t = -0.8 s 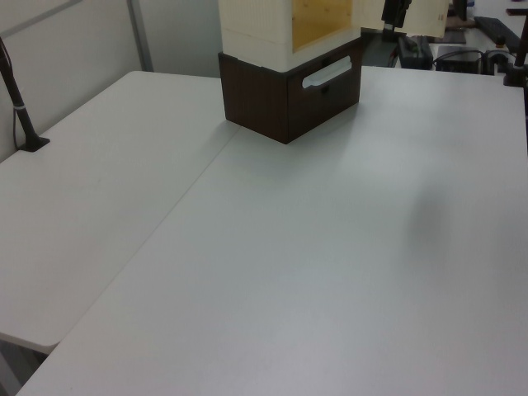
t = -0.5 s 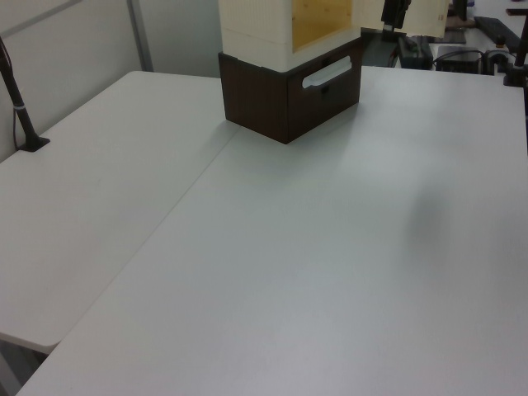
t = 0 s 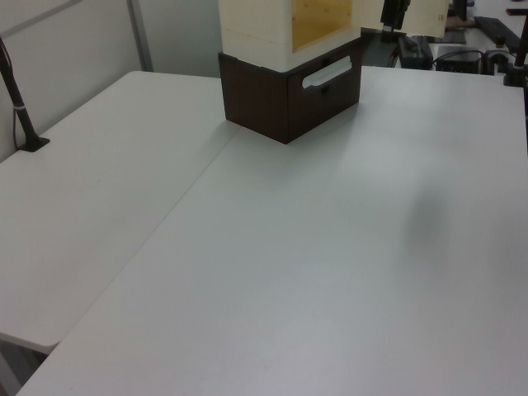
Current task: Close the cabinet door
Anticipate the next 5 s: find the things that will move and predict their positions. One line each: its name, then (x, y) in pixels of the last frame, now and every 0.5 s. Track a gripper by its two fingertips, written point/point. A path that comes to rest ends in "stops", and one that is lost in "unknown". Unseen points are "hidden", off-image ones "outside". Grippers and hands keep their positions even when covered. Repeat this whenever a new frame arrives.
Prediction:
cream cabinet door: (400, 14) (400, 14) (400, 14) (400, 14) (400, 14) (400, 14) (400, 14) (400, 14) (399, 15) (395, 17) (373, 21)
gripper: (395, 31)/(385, 44) (395, 31)/(385, 44) (397, 30)/(389, 39) (387, 10)/(387, 10) outside outside outside outside outside outside (384, 1)/(384, 1)

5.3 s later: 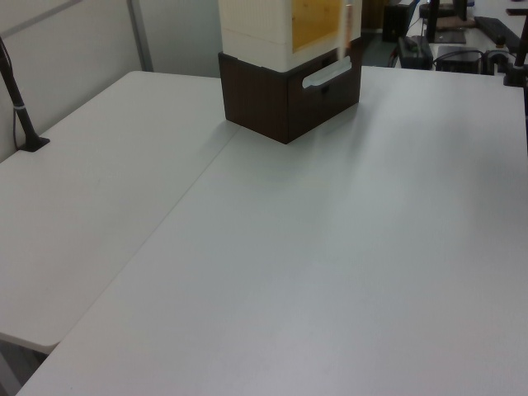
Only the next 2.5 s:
cream cabinet door: (347, 24) (328, 19) stops
gripper: outside outside outside (361, 8)/(361, 8) (411, 15)/(407, 14) (416, 26)/(406, 34)

